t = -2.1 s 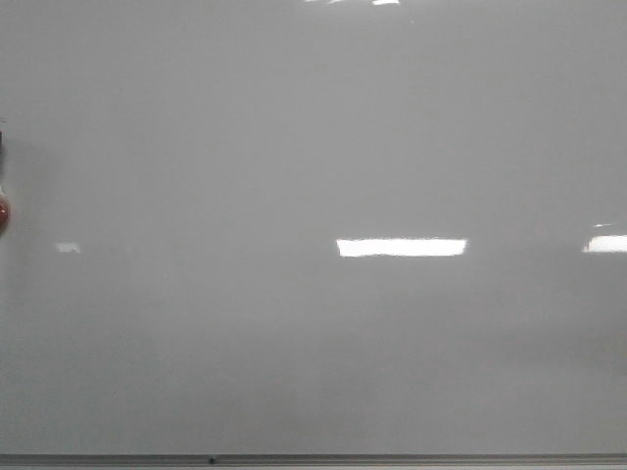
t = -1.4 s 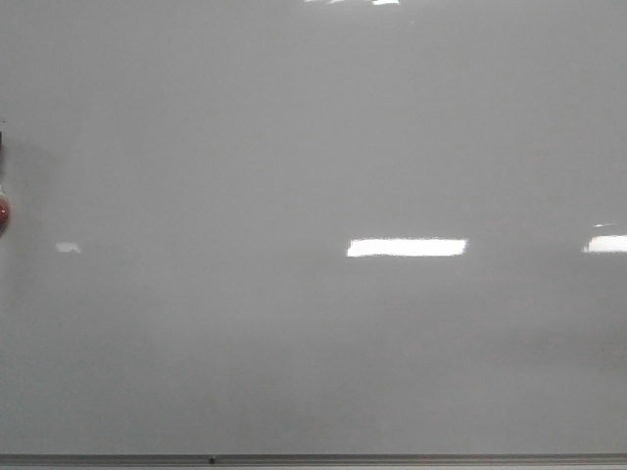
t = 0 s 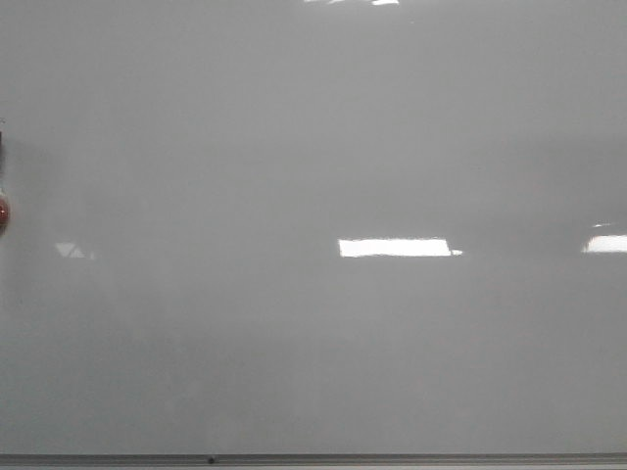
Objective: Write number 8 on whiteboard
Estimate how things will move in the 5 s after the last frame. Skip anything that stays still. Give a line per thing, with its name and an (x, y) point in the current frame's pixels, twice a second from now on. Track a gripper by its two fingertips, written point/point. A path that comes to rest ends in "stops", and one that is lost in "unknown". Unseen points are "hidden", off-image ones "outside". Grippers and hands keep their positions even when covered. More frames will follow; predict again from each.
black and white marker with taped red magnet: (2, 199) (2, 199) (2, 199) (2, 199) (2, 198) (10, 191) (68, 180) (173, 215) (188, 212) (192, 210) (223, 210)
robot's left gripper: outside outside outside outside/(8, 263) outside/(55, 277) (14, 272)/(27, 272) (62, 252)/(71, 258) (164, 272)/(159, 287) (170, 272)/(165, 288) (176, 269)/(172, 284) (178, 263)/(170, 292)
robot's right gripper: outside outside outside outside outside outside outside outside (265, 204)/(313, 164) (212, 223)/(253, 194) (222, 219)/(241, 206)

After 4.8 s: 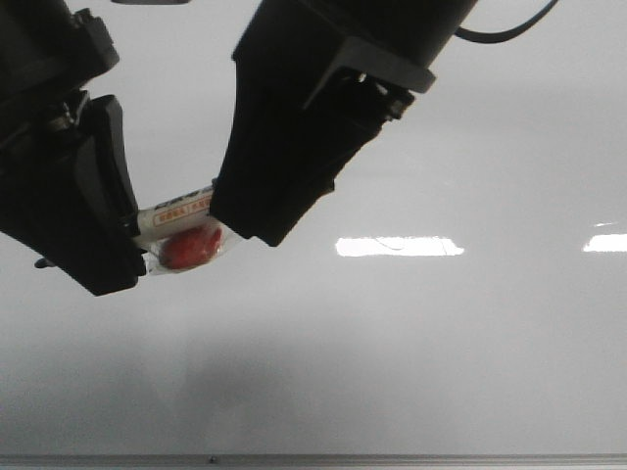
black and white marker with taped red magnet: (191, 211) (267, 207) (294, 131) (283, 165) (278, 238) (305, 297) (318, 304) (309, 228) (262, 121) (279, 51) (201, 20)
robot's left gripper: (174, 272)/(169, 287) (171, 229)/(156, 302) outside outside outside outside outside outside outside outside outside
robot's right gripper: (224, 219)/(243, 205) (268, 211)/(285, 200) (319, 138)/(338, 135) (292, 177)/(311, 173) (295, 262)/(312, 255) (386, 317)/(403, 310) (288, 363)/(306, 354) (319, 273)/(337, 270) (231, 237)/(250, 233) (347, 75)/(352, 60) (231, 89)/(240, 73)

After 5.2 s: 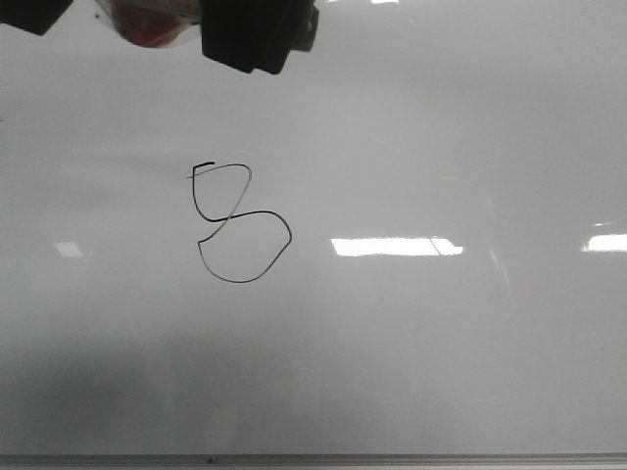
black and white marker with taped red magnet: (159, 8) (110, 10) (107, 11) (104, 13) hidden hidden hidden hidden hidden hidden hidden
robot's left gripper: outside/(111, 20) outside/(108, 23) (107, 3)/(102, 28) (99, 18)/(94, 37) (11, 54)/(17, 63) outside outside outside outside outside outside
robot's right gripper: (210, 57)/(220, 41) (162, 60)/(174, 41) (163, 60)/(174, 42) (155, 69)/(178, 31) outside outside outside stops

